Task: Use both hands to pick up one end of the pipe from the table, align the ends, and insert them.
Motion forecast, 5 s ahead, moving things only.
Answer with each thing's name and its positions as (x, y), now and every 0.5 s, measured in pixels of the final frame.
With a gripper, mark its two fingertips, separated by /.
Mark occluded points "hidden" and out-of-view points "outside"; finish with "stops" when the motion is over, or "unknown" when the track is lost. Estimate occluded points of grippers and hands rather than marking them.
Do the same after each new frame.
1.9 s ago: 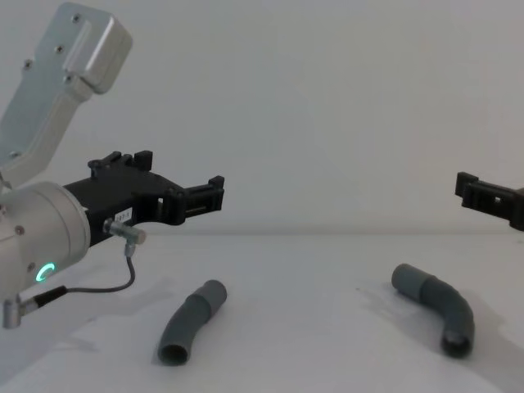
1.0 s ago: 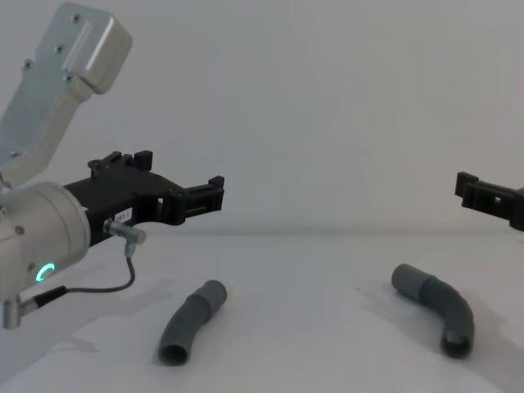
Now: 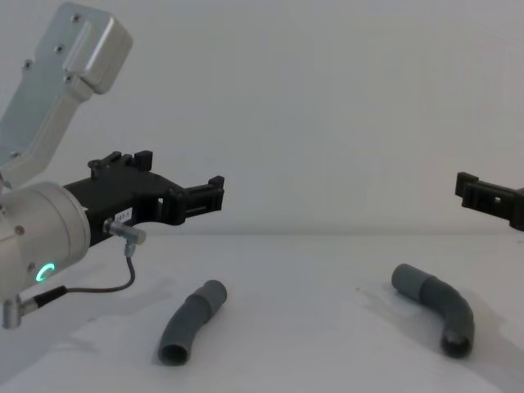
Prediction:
gray corrugated pipe with socket: (442, 305) (442, 305) (442, 305) (442, 305) (442, 305) (442, 305) (442, 305) (442, 305) (445, 305) (453, 305) (454, 301)
right gripper: (463, 185)/(522, 175) (463, 185)/(522, 175) (463, 185)/(522, 175) (454, 203)/(522, 192) (443, 249)/(514, 233) (433, 270)/(504, 255) (426, 289)/(496, 271) (421, 303)/(490, 287) (422, 307)/(484, 292) (432, 304)/(472, 294) (443, 301)/(468, 295)

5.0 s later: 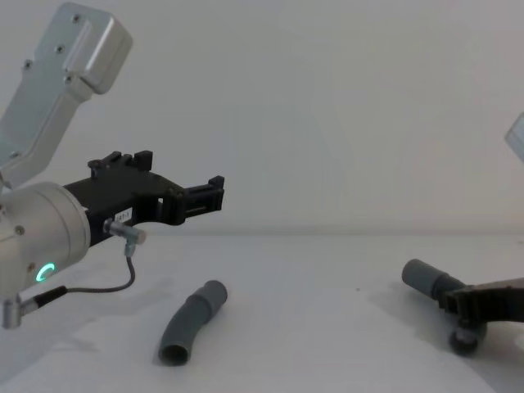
gray corrugated pipe with white connector: (191, 321) (191, 321) (191, 321) (191, 321) (191, 321) (191, 321) (192, 321) (193, 320) (193, 320) (193, 314) (188, 278)
gray corrugated pipe with socket: (454, 301) (454, 301) (454, 301) (454, 301) (454, 301) (454, 301) (454, 301) (454, 301) (454, 301) (454, 296) (453, 264)
left gripper: (146, 161)/(218, 192) (156, 177)/(228, 205) (160, 212)/(234, 237) (164, 246)/(239, 268) (166, 269)/(240, 288) (168, 291)/(242, 309) (177, 295)/(234, 310) (187, 300)/(226, 312) (195, 304)/(219, 313) (194, 298)/(219, 307) (188, 263)/(215, 272)
right gripper: (443, 301)/(468, 295) (443, 301)/(468, 295) (443, 301)/(468, 295) (443, 301)/(468, 295) (443, 301)/(468, 295) (443, 301)/(468, 295) (443, 301)/(468, 295) (443, 301)/(468, 295) (443, 301)/(468, 295) (443, 296)/(468, 290) (441, 264)/(467, 257)

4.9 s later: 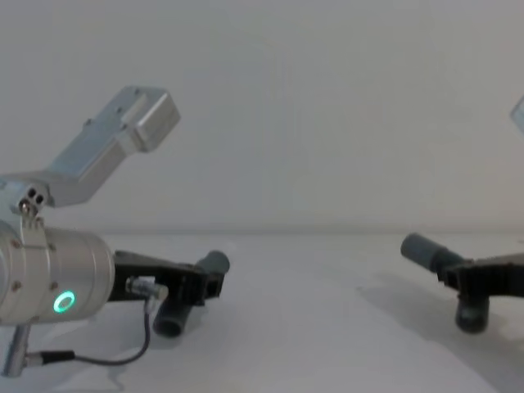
gray corrugated pipe with white connector: (190, 291) (181, 229) (179, 196) (187, 180) (206, 175) (223, 174) (233, 175) (241, 181) (255, 194) (273, 199) (301, 195)
gray corrugated pipe with socket: (454, 276) (452, 217) (455, 178) (465, 155) (493, 154) (514, 161) (521, 166) stops
left gripper: (190, 275)/(217, 284) (181, 214)/(209, 225) (181, 180)/(208, 193) (190, 164)/(215, 180) (210, 160)/(234, 177) (228, 158)/(252, 176) (237, 158)/(261, 176) (246, 163)/(268, 185) (263, 176)/(280, 200) (282, 181)/(299, 209) (309, 175)/(326, 204)
right gripper: (442, 276)/(468, 269) (437, 217)/(464, 209) (439, 176)/(465, 168) (452, 154)/(485, 143) (492, 159)/(514, 144) outside outside outside outside outside outside

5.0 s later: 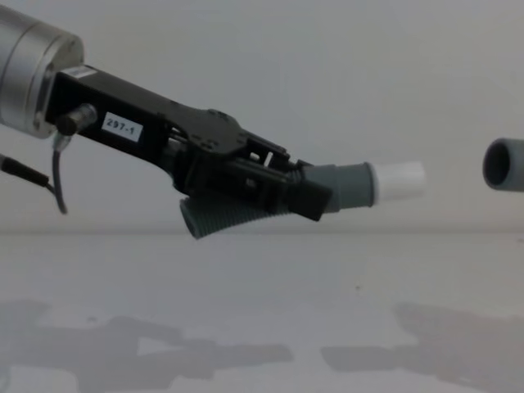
gray corrugated pipe with white connector: (301, 195) (323, 191) (343, 188) (356, 186) (360, 186) (358, 188) (356, 191) (357, 185) (360, 176) (362, 162) (361, 153)
gray corrugated pipe with socket: (522, 168) (522, 168) (522, 168) (522, 168) (522, 169) (522, 171) (521, 177) (520, 185) (519, 190) (520, 181) (519, 166)
left gripper: (309, 175)/(326, 204) (329, 172)/(346, 201) (348, 169)/(366, 198) (361, 166)/(379, 196) (364, 166)/(382, 196) (363, 169)/(381, 199) (361, 171)/(379, 201) (368, 164)/(384, 193) (374, 155)/(390, 184) (376, 140)/(394, 169) (374, 129)/(393, 158)

